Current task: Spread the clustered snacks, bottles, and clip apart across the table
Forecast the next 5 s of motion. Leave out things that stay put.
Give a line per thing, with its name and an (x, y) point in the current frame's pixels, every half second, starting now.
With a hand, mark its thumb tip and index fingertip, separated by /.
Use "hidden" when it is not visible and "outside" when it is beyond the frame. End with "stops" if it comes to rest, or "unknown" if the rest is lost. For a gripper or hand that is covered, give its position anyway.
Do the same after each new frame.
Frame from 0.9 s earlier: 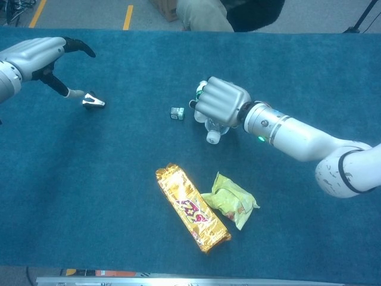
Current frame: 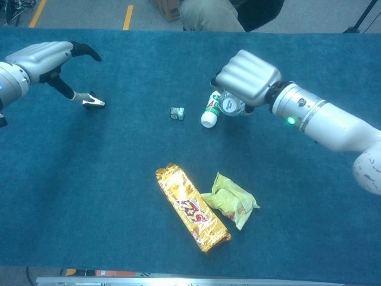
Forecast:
clear water bottle: (232, 102) (245, 91) (244, 97) (247, 103) (256, 99) (258, 92) (257, 88) stops
left robot hand: (88, 97)/(101, 60) (90, 97)/(103, 62) (92, 99)/(105, 63) (93, 101)/(106, 66) (96, 103)/(109, 69) (97, 104)/(110, 71) (95, 104)/(110, 71) (101, 105)/(115, 76) (122, 111)/(135, 87) (145, 116)/(157, 93) (159, 118)/(168, 97)
right robot hand: (243, 113)/(218, 91) (252, 104)/(233, 78) (250, 109)/(234, 84) (253, 115)/(240, 89) (262, 112)/(249, 85) (268, 101)/(254, 70) (280, 81)/(265, 41) (316, 57)/(310, 9) (351, 48)/(357, 0) outside outside

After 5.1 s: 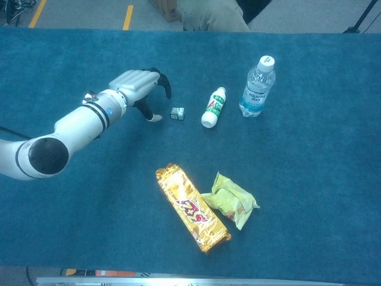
small green eraser: (177, 113) (177, 113) (177, 113) (178, 113) (178, 112) (151, 106) (117, 110) (103, 113) stops
left robot hand: (161, 118)/(169, 98) (170, 122)/(177, 104) (172, 120)/(177, 107) (174, 119)/(178, 109) (174, 117)/(177, 108) (146, 111)/(149, 102) (111, 113)/(120, 98) (88, 102)/(99, 77) (55, 74)/(60, 40) outside outside

